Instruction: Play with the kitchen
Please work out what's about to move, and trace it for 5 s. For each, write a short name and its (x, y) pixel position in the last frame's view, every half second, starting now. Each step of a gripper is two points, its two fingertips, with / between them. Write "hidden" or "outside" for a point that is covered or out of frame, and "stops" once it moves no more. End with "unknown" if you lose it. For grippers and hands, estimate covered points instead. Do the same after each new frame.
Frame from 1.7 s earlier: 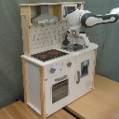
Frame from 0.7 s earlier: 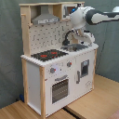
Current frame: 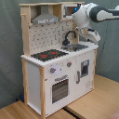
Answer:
gripper: (88, 41)/(95, 44) (93, 39)/(100, 43) (97, 37)/(105, 42) (98, 39)/(107, 43) (98, 39)/(108, 44) (98, 41)/(109, 46) (98, 43)/(110, 48) (98, 46)/(111, 50) (97, 49)/(110, 53) (93, 52)/(106, 55) (89, 56)/(102, 58)

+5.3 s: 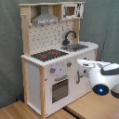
gripper: (86, 59)/(99, 60) (81, 61)/(93, 62) (76, 63)/(88, 63) (72, 67)/(83, 66) (70, 72)/(80, 70) (69, 74)/(79, 72) (69, 75)/(78, 72) (67, 74)/(75, 71) (65, 74)/(73, 71) (63, 73)/(71, 71) (63, 73)/(70, 71)

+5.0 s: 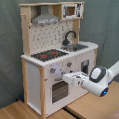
gripper: (63, 73)/(70, 71) (63, 71)/(69, 70) (62, 70)/(68, 70) (62, 69)/(67, 70) (61, 69)/(66, 72) (61, 69)/(65, 73) (61, 69)/(63, 74) (60, 68)/(62, 74) (60, 67)/(60, 74) (58, 67)/(57, 75) (55, 68)/(54, 76)

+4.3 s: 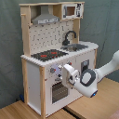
gripper: (59, 67)/(58, 75) (56, 68)/(55, 75) (53, 68)/(52, 76) (51, 68)/(52, 76) (50, 68)/(52, 75) (51, 68)/(53, 75) (51, 68)/(54, 75) (52, 71)/(52, 71) stops

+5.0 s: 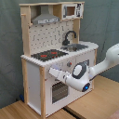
gripper: (52, 71)/(52, 71) (52, 71)/(52, 71) (52, 71)/(52, 71) (52, 71)/(52, 71) (52, 71)/(52, 71) (49, 73)/(56, 69) (50, 74)/(58, 71) (52, 76)/(60, 74) (56, 80)/(64, 78) (59, 80)/(67, 80) (60, 79)/(68, 81)

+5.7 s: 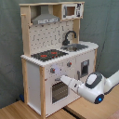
gripper: (62, 78)/(68, 81) (64, 77)/(69, 82) (66, 78)/(70, 84) (67, 78)/(71, 85) (68, 78)/(71, 85) (69, 76)/(70, 84) (69, 74)/(69, 83) (70, 74)/(69, 82) (70, 73)/(69, 82) (69, 72)/(67, 81) (67, 73)/(65, 81)

